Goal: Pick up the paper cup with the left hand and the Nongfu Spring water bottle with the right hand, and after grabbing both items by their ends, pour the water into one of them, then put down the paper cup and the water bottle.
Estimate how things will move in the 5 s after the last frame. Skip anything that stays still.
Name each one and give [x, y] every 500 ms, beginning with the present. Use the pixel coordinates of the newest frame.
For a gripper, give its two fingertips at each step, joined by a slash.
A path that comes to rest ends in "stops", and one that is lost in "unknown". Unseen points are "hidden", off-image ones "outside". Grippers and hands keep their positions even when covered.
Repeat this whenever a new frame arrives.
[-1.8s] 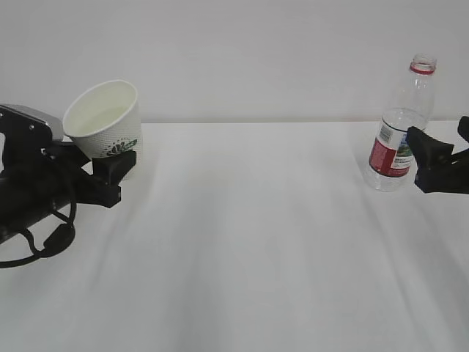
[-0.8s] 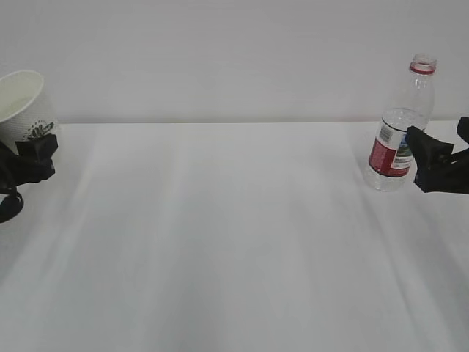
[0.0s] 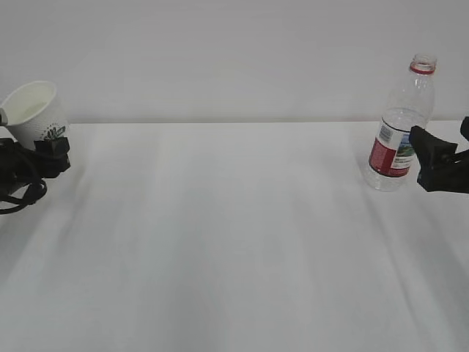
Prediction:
white paper cup: [37, 122] [42, 130] [47, 138] [51, 144] [53, 147] stops
robot's left gripper: [35, 144]/[62, 142] [41, 158]/[66, 155] [43, 163]/[68, 160] [44, 163]/[69, 160] [43, 169]/[77, 166] [41, 179]/[77, 176] [22, 183]/[60, 180] [1, 160]/[41, 158] outside/[14, 120] outside outside
robot's right gripper: [413, 136]/[458, 127] [413, 136]/[458, 127] [413, 136]/[458, 127] [413, 136]/[458, 127] [411, 137]/[455, 127] [409, 137]/[453, 128] [409, 141]/[453, 132] [417, 140]/[462, 133] [439, 103]/outside [466, 79]/outside outside

